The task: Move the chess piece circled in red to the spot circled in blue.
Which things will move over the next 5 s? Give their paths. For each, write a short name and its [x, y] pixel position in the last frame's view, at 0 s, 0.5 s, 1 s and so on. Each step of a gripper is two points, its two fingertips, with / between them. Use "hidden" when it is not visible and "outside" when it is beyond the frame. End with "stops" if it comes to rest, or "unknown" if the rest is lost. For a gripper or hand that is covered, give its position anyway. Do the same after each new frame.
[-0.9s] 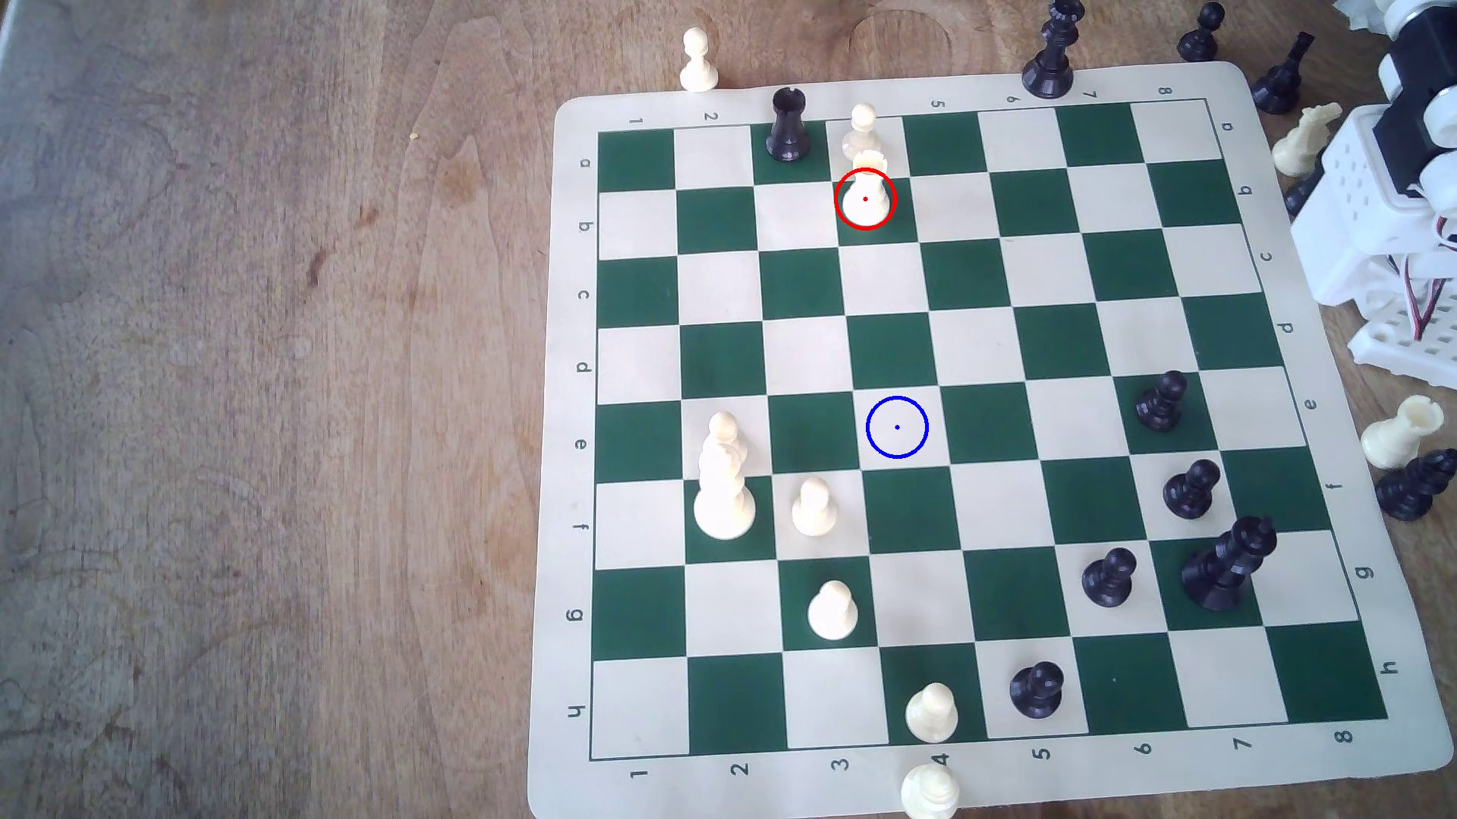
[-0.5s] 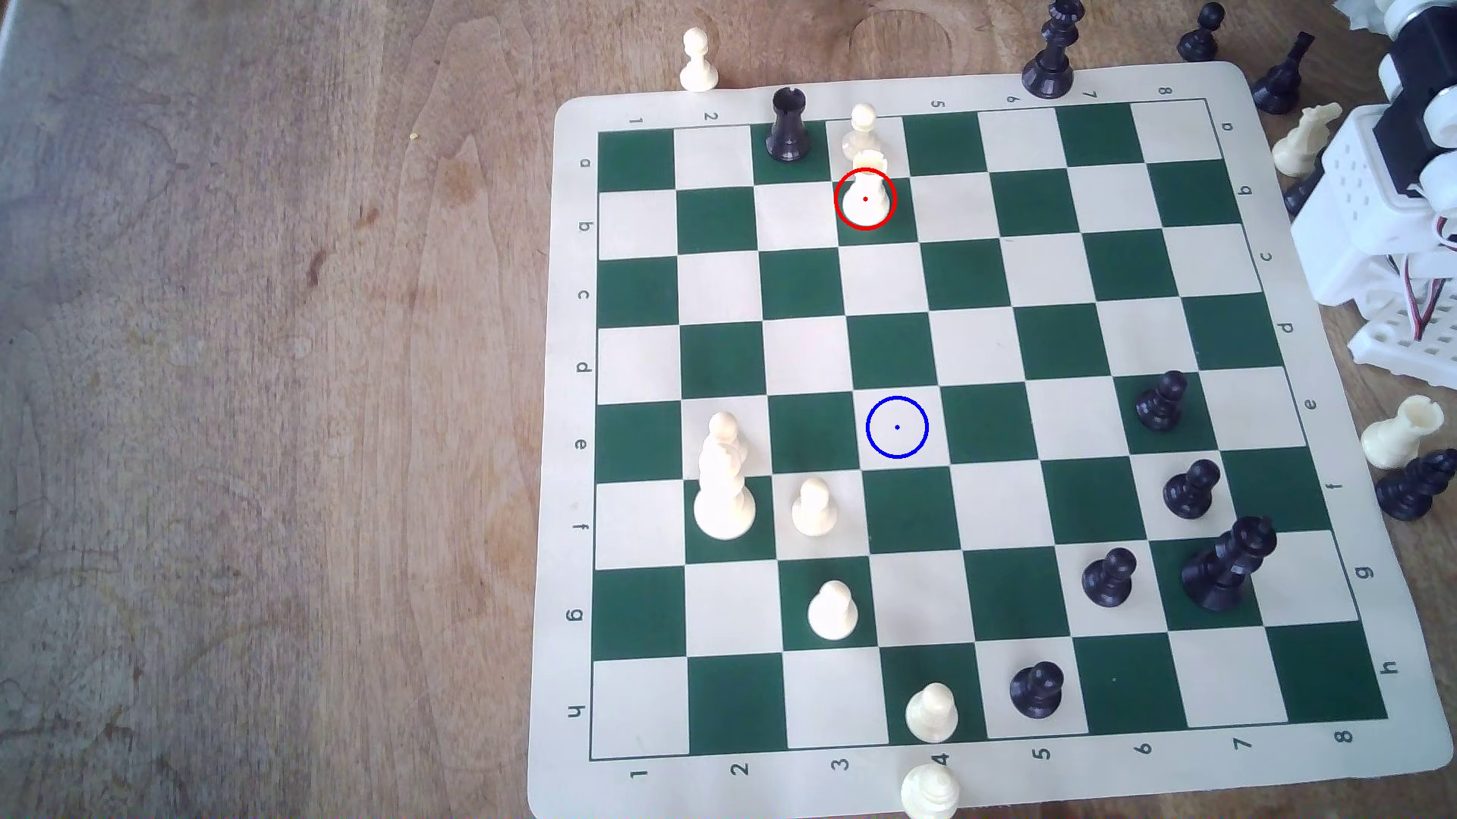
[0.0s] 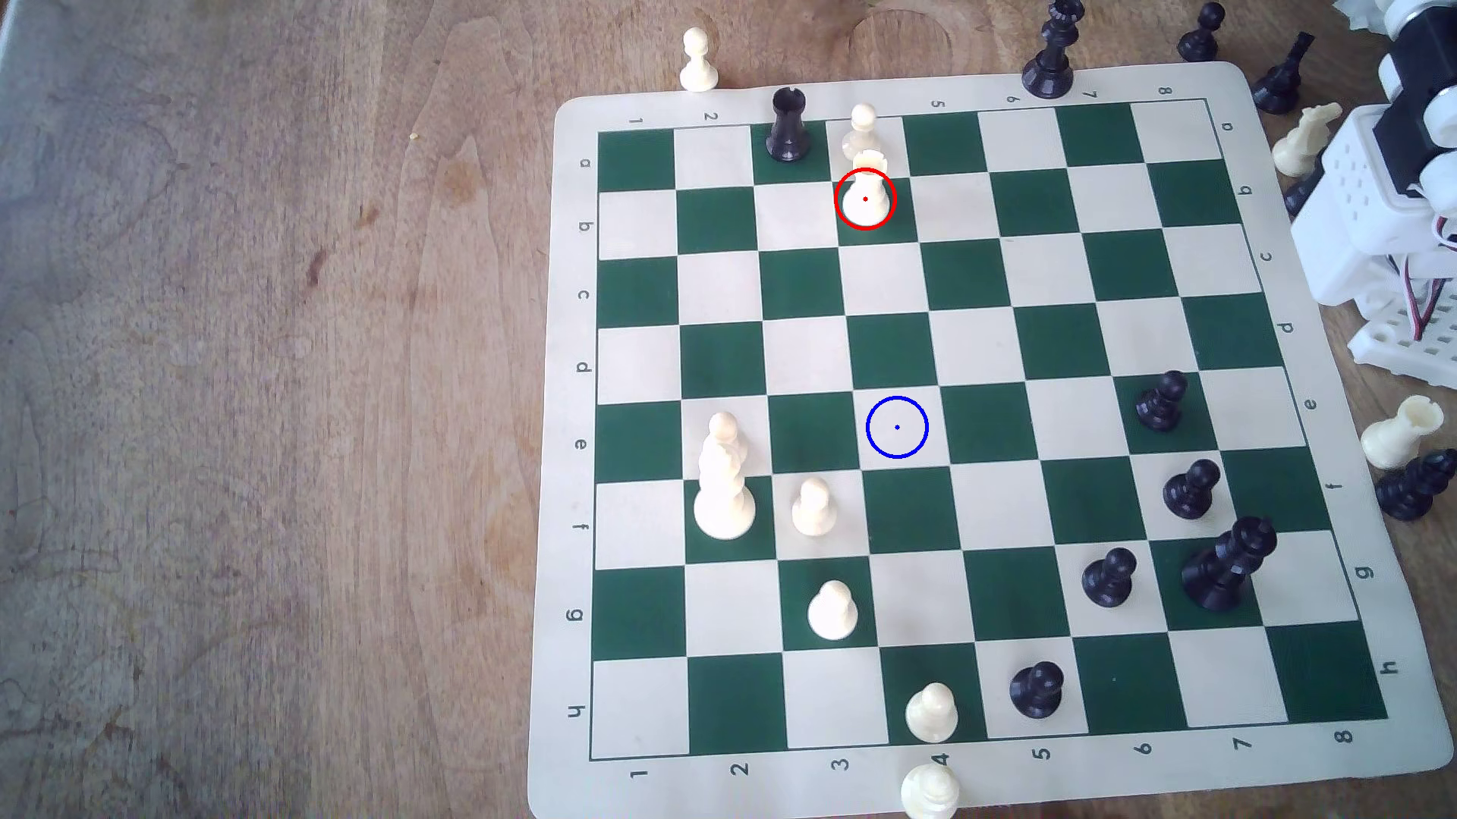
gripper: outside outside [954, 45]/[955, 31] [911, 61]/[916, 22] [895, 116]/[904, 83] [863, 143]/[874, 111] [871, 176]/[881, 142] [853, 198]/[864, 164] [841, 196]/[851, 165] [849, 198]/[855, 180] [854, 197]/[857, 186]

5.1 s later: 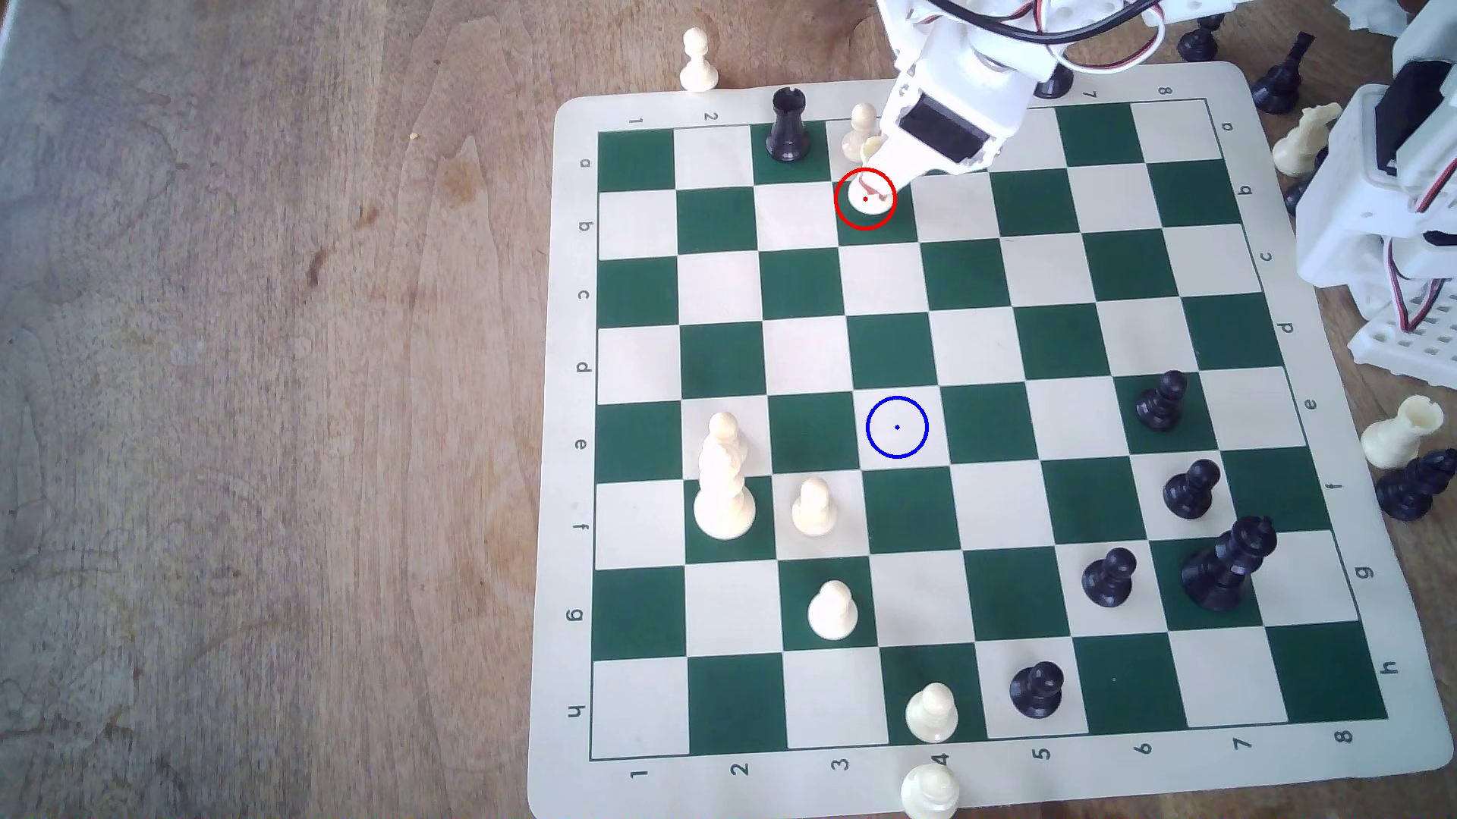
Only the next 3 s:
white rook: [872, 177] [861, 114] [919, 284] [920, 393] [901, 415] stops
gripper: [859, 192]/[862, 181] [854, 123]/[856, 111] [926, 305]/[923, 291] [925, 417]/[921, 403] [904, 441]/[900, 427] [906, 424]/[902, 411] [912, 427]/[902, 388]

